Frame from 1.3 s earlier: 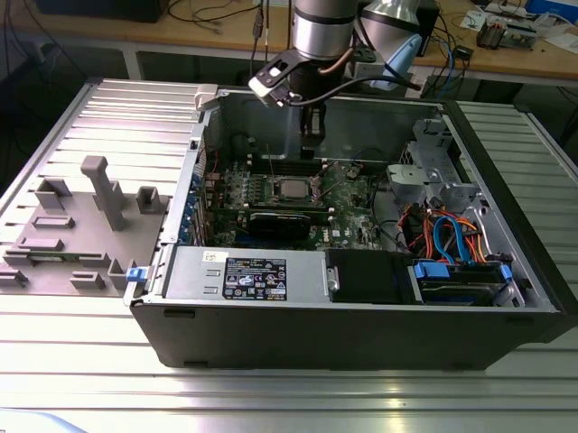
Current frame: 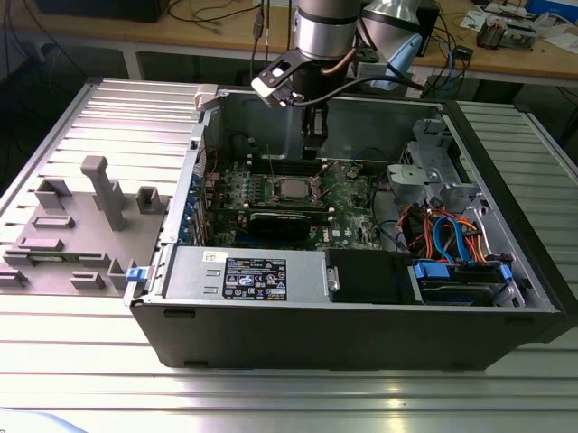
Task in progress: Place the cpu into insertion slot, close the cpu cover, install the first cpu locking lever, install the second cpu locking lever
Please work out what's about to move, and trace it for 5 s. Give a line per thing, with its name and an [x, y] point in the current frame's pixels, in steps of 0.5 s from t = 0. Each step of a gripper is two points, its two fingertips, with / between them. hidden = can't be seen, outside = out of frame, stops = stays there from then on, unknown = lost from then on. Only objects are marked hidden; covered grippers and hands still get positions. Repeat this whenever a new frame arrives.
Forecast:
gripper: [308, 158]/[308, 158] [309, 158]/[309, 158] [310, 158]/[310, 158] [310, 158]/[310, 158] [310, 158]/[310, 158] [312, 158]/[312, 158] [314, 158]/[314, 158] [314, 158]/[314, 158] [314, 158]/[314, 158] [315, 159]/[315, 158] [326, 161]/[326, 160]

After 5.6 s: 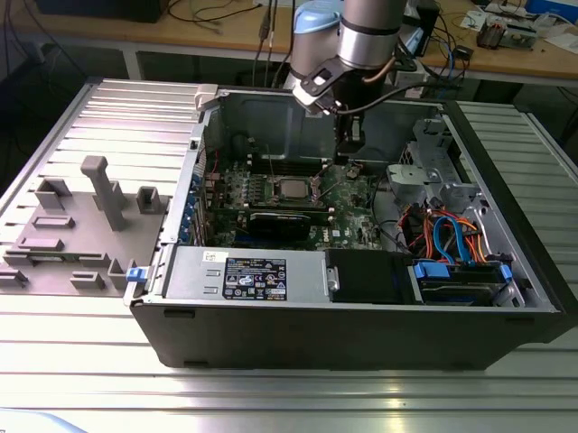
gripper: [339, 163]/[339, 163] [352, 165]/[352, 165] [354, 169]/[353, 169] [352, 174]/[352, 174] [352, 176]/[352, 176] [349, 178]/[349, 177] [343, 177]/[343, 177] stops

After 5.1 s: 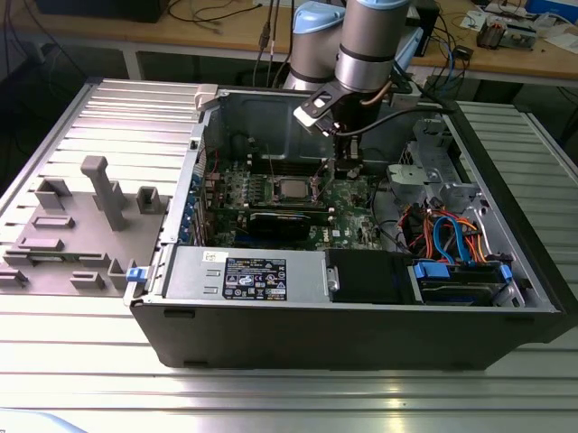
metal CPU socket cover: [322, 177] [322, 177] [322, 176] [322, 176] [322, 176] [321, 176] [320, 175] [319, 175] [317, 175] [311, 176] [305, 177]
gripper: [339, 177]/[339, 177] [338, 177]/[338, 177] [337, 177]/[337, 177] [336, 177]/[336, 177] [337, 175]/[337, 175] [337, 174]/[337, 174] [334, 174]/[334, 174] [332, 174]/[332, 174] [329, 174]/[329, 174] [326, 174]/[326, 174] [322, 174]/[322, 174]

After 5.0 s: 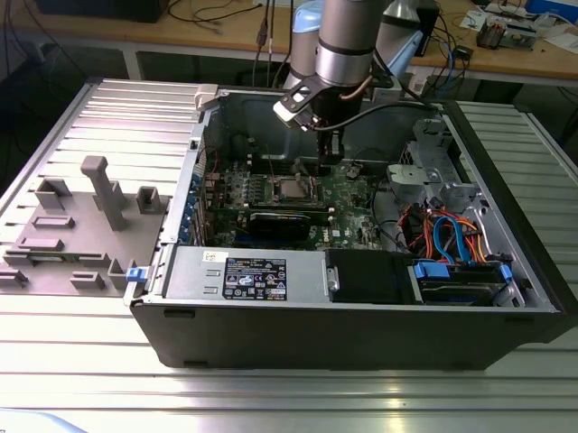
metal CPU socket cover: [305, 177] [301, 181] [296, 185] stops
gripper: [322, 174]/[322, 174] [320, 174]/[320, 173] [319, 174]/[319, 174] [310, 178]/[310, 178] [296, 181]/[296, 181] [287, 183]/[287, 183] [283, 185]/[283, 184] stops

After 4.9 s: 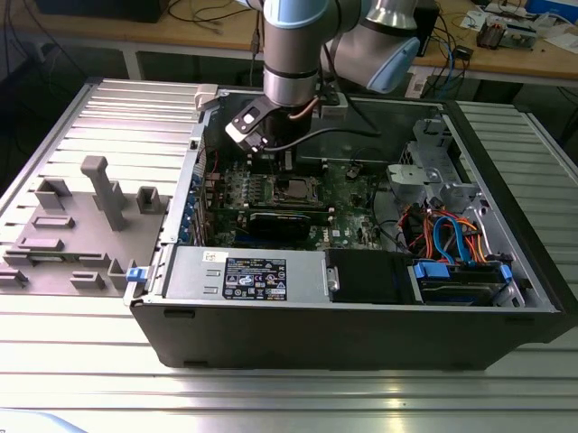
gripper: [282, 186]/[282, 186] [288, 187]/[288, 186] [295, 187]/[295, 187] [297, 187]/[297, 187] [297, 187]/[297, 187] [297, 187]/[297, 187] [297, 187]/[297, 187] [297, 187]/[297, 187] [297, 187]/[297, 187] [297, 184]/[297, 184] [297, 181]/[297, 181]

